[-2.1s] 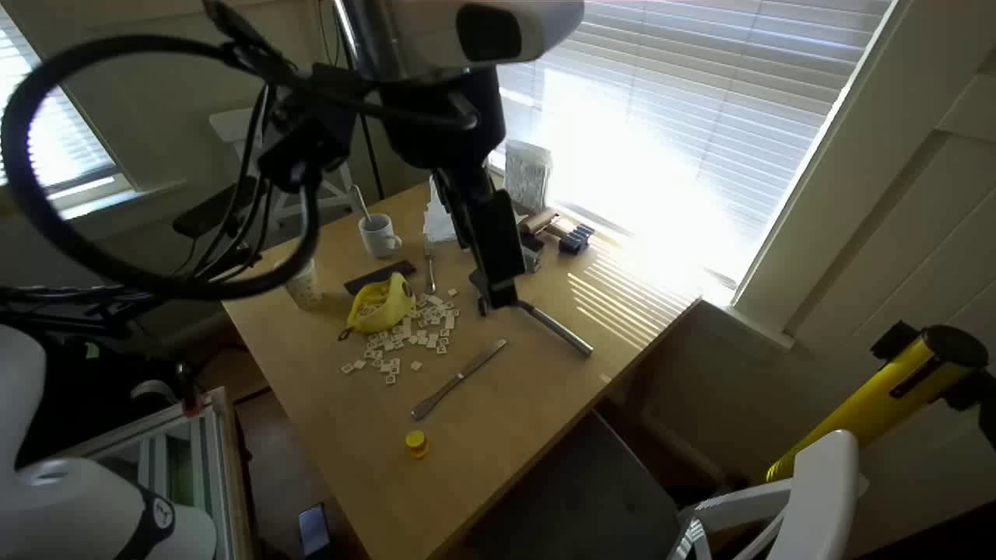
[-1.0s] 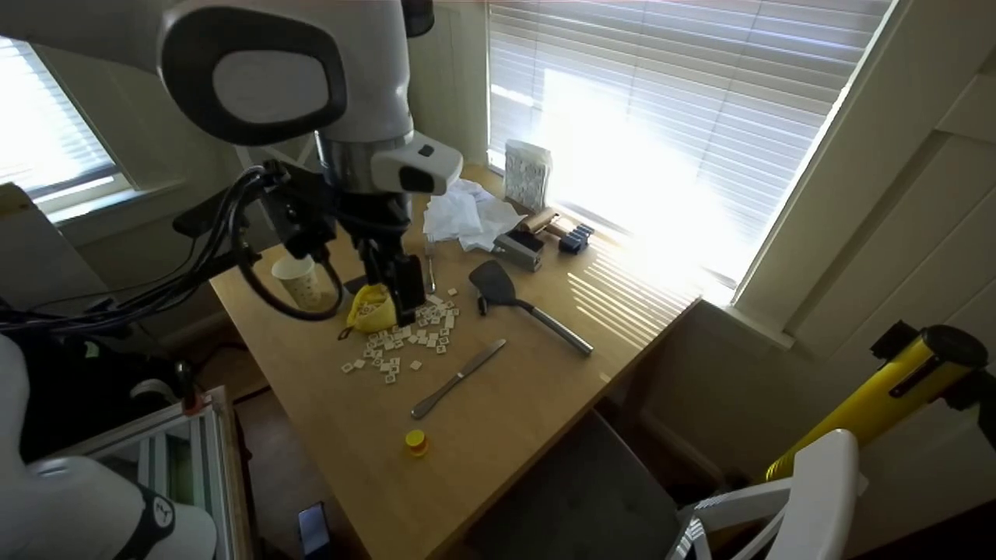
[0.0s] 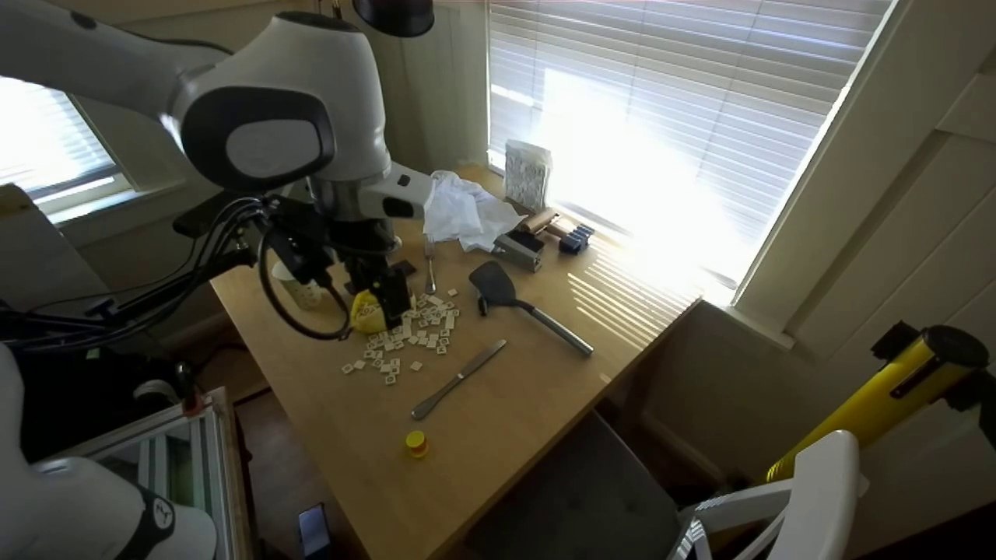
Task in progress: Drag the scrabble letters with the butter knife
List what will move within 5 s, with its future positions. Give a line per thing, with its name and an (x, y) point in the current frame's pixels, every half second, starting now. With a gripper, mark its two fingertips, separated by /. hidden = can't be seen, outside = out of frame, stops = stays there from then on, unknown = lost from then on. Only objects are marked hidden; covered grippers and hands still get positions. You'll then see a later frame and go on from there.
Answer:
silver butter knife: (458, 381) (458, 381) (458, 381) (458, 381) (458, 381) (458, 381) (458, 381) (458, 381) (458, 381) (452, 376) (445, 364)
gripper: (395, 326)/(365, 293) (407, 329)/(376, 301) (425, 353)/(394, 327) (433, 372)/(402, 346) (429, 380)/(398, 357) (445, 386)/(413, 367) (452, 386)/(422, 368) (460, 390)/(431, 369) (456, 387)/(437, 372) (449, 380)/(444, 376) (442, 371)/(437, 368)

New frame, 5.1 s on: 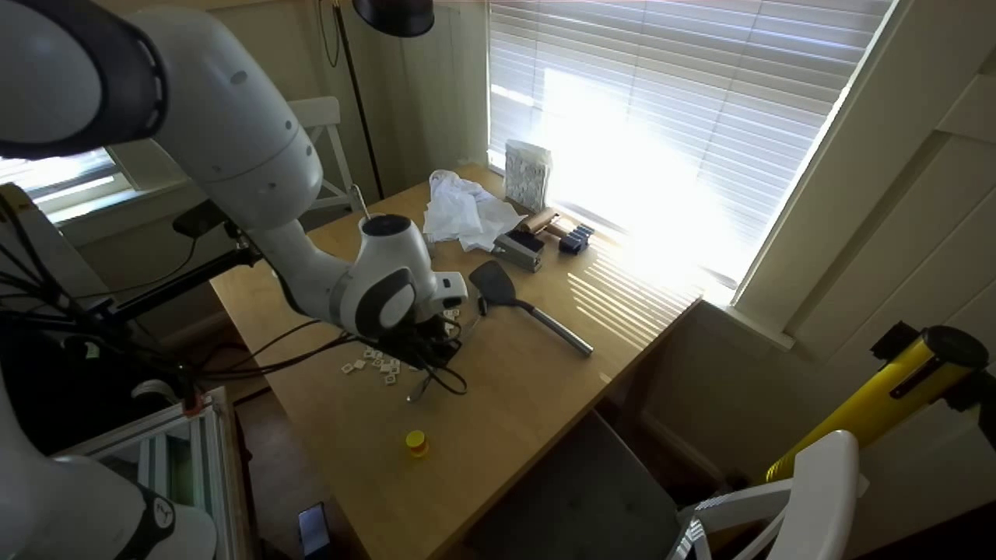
silver butter knife: (444, 359) (462, 355) (459, 367) (447, 380) (438, 385) (430, 389) (426, 384) (422, 379) (423, 370) (438, 358) (451, 356)
gripper: (444, 365)/(438, 362) (465, 357)/(459, 357) (462, 369)/(456, 370) (448, 384)/(442, 385) (439, 386)/(433, 387) (433, 386)/(427, 387) (432, 386)/(426, 387) (424, 381)/(418, 382) (421, 374)/(415, 375) (436, 363)/(430, 364) (459, 354)/(453, 355)

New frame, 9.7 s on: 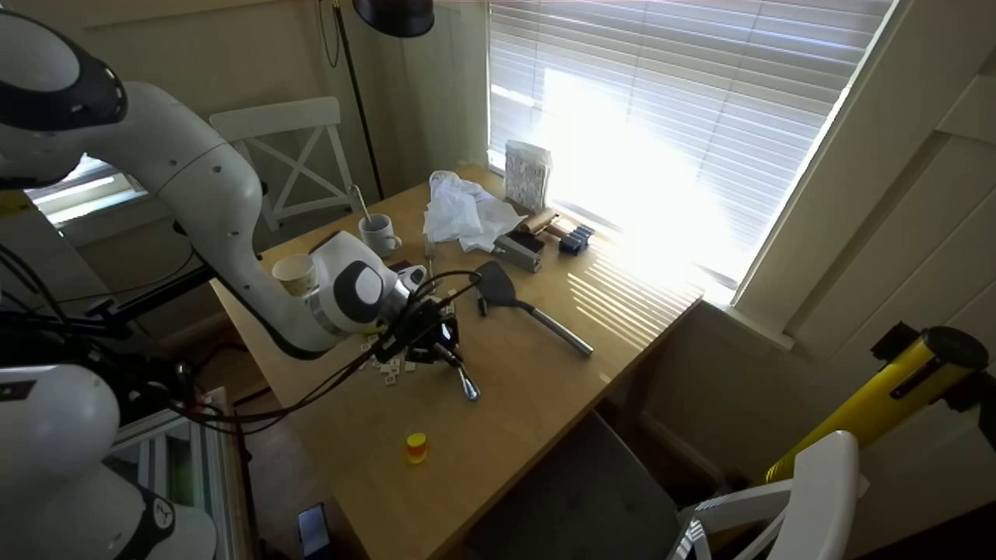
silver butter knife: (451, 358) (448, 356) (444, 358) (441, 364) (430, 367) (419, 373) (417, 371) (418, 364) (420, 358) (408, 336) (397, 322)
gripper: (459, 358)/(453, 362) (457, 356)/(452, 361) (455, 357)/(450, 361) (451, 363)/(446, 368) (440, 372)/(434, 375) (425, 379)/(418, 381) (419, 380)/(412, 382) (420, 376)/(413, 378) (426, 365)/(419, 367) (417, 339)/(410, 341) (404, 325)/(397, 328)

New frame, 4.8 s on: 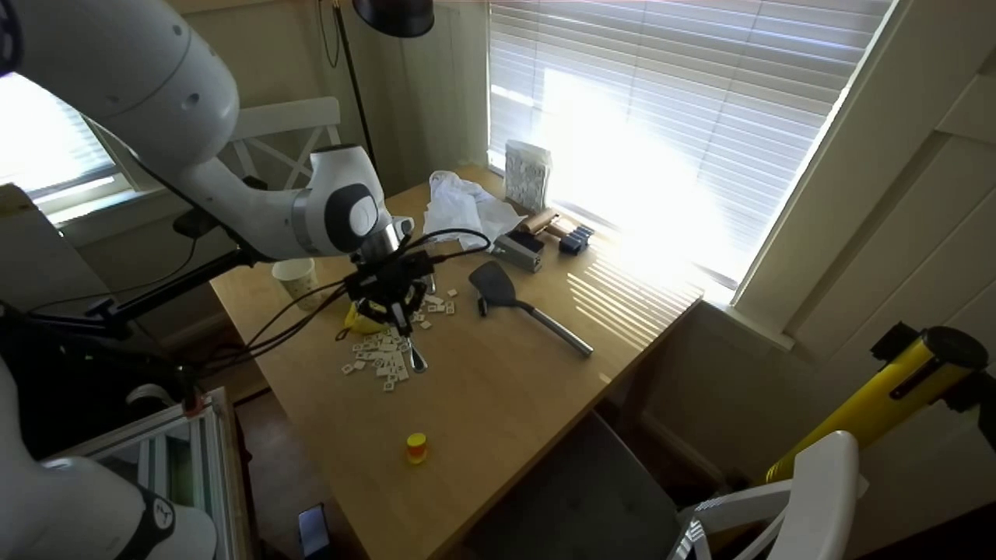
silver butter knife: (400, 324) (392, 319) (384, 314) (380, 317) (375, 320) (370, 322) (368, 315) (372, 312) (382, 312) (418, 329) (435, 348)
gripper: (410, 329)/(403, 332) (397, 321)/(390, 324) (394, 319)/(387, 322) (393, 319)/(386, 323) (385, 326)/(378, 329) (379, 330)/(372, 334) (378, 327)/(371, 330) (382, 326)/(375, 329) (391, 322)/(384, 324) (429, 340)/(422, 341) (444, 354)/(438, 353)

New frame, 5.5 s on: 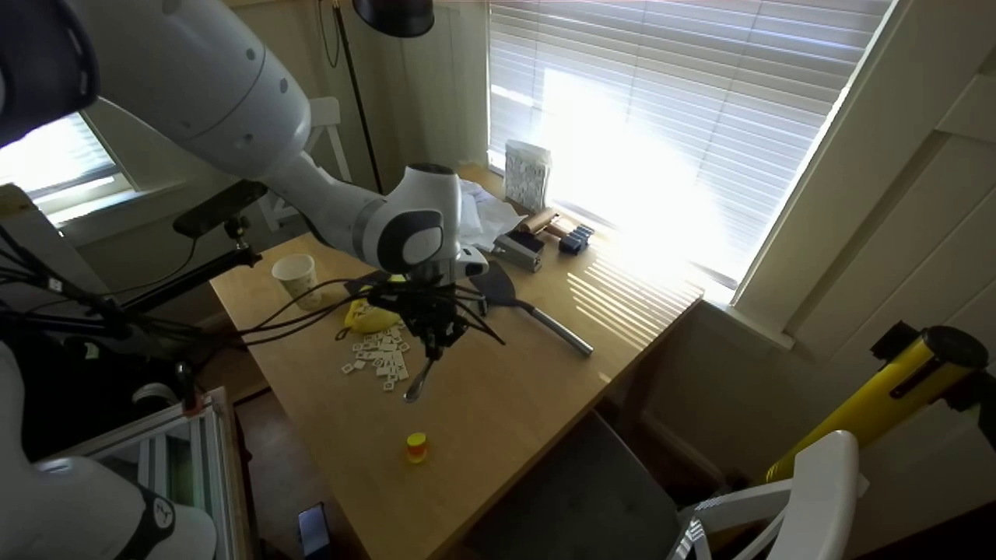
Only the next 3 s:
silver butter knife: (434, 355) (450, 363) (458, 378) (458, 394) stops
gripper: (439, 358)/(432, 356) (455, 364)/(449, 362) (461, 380)/(456, 377) (462, 395)/(457, 392) (462, 398)/(457, 395) (466, 398)/(454, 392) (476, 392)/(444, 377)

